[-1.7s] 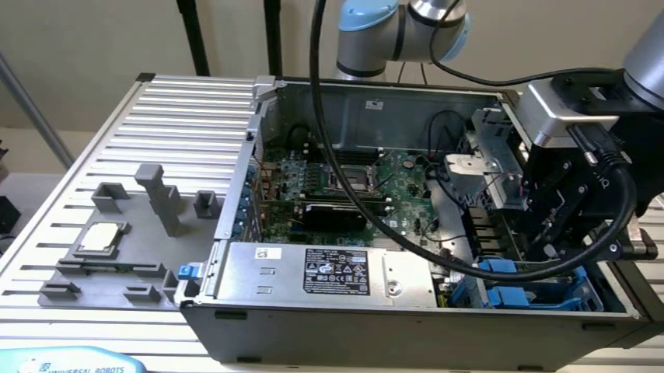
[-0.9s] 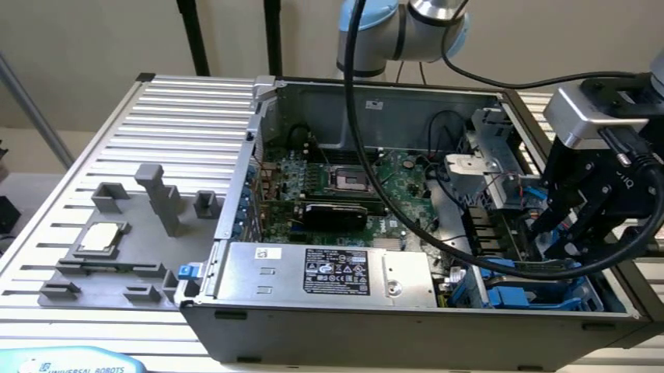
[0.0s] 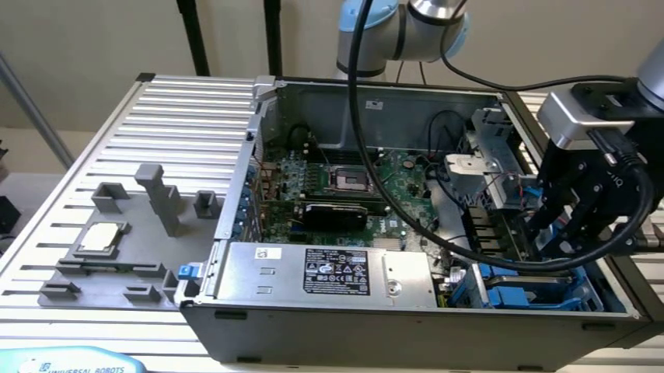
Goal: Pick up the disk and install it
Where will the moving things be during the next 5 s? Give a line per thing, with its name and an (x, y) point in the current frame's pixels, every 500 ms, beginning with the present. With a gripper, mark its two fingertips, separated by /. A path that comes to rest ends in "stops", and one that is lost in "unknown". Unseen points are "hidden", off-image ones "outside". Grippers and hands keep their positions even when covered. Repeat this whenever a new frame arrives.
gripper: (538, 230)/(550, 254) (534, 223)/(553, 257) (524, 223)/(542, 257) (523, 217)/(541, 252) (542, 206)/(562, 241) (563, 205)/(585, 240) (582, 206)/(606, 241) (586, 214)/(610, 249) (588, 228)/(612, 265) (590, 240)/(615, 278) (582, 245)/(607, 285)

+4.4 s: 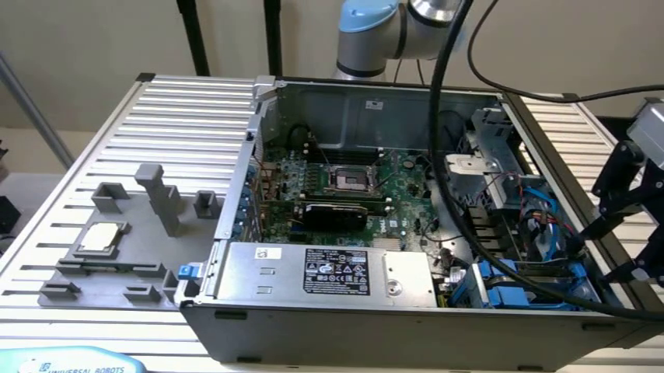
gripper: (590, 238)/(615, 276) (584, 245)/(609, 284) (575, 248)/(599, 288) (565, 249)/(589, 289) (562, 250)/(587, 290) (559, 251)/(587, 291) (560, 250)/(588, 289) (560, 249)/(588, 287) (559, 247)/(586, 285) (560, 248)/(582, 278) (562, 249)/(579, 273)

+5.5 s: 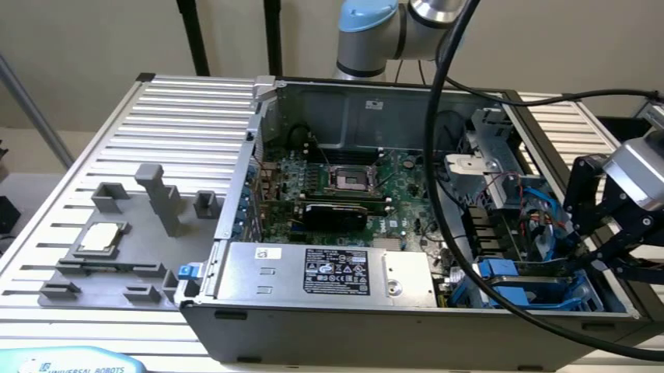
gripper: (561, 247)/(579, 270) (564, 249)/(575, 263) (566, 250)/(571, 257) (558, 250)/(562, 256) (540, 250)/(544, 256) stops

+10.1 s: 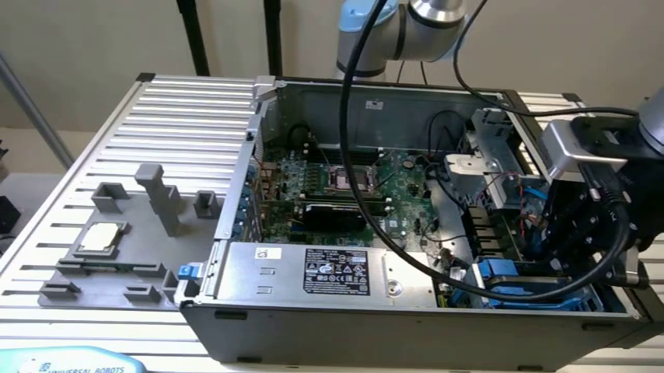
gripper: (541, 262)/(543, 267) (543, 255)/(548, 267) (554, 243)/(559, 256) (564, 232)/(570, 245) (562, 232)/(567, 245) (557, 235)/(562, 247) (554, 238)/(559, 250) (552, 240)/(556, 252) (550, 242)/(554, 254) (550, 245)/(552, 250) (549, 244)/(551, 249)

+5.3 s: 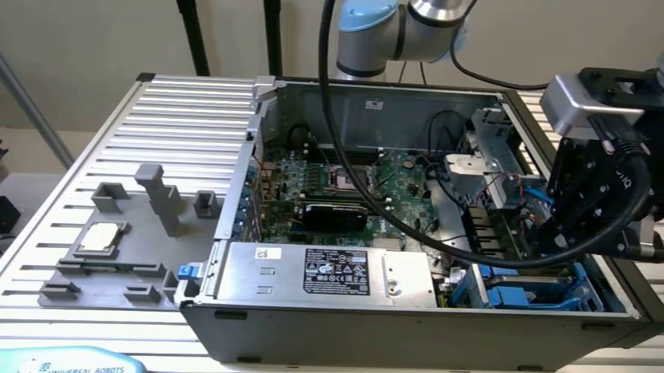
gripper: (544, 242)/(546, 248) (534, 244)/(535, 249) (528, 247)/(530, 253) (530, 250)/(532, 256) (531, 252)/(533, 258) (535, 253)/(537, 259) stops

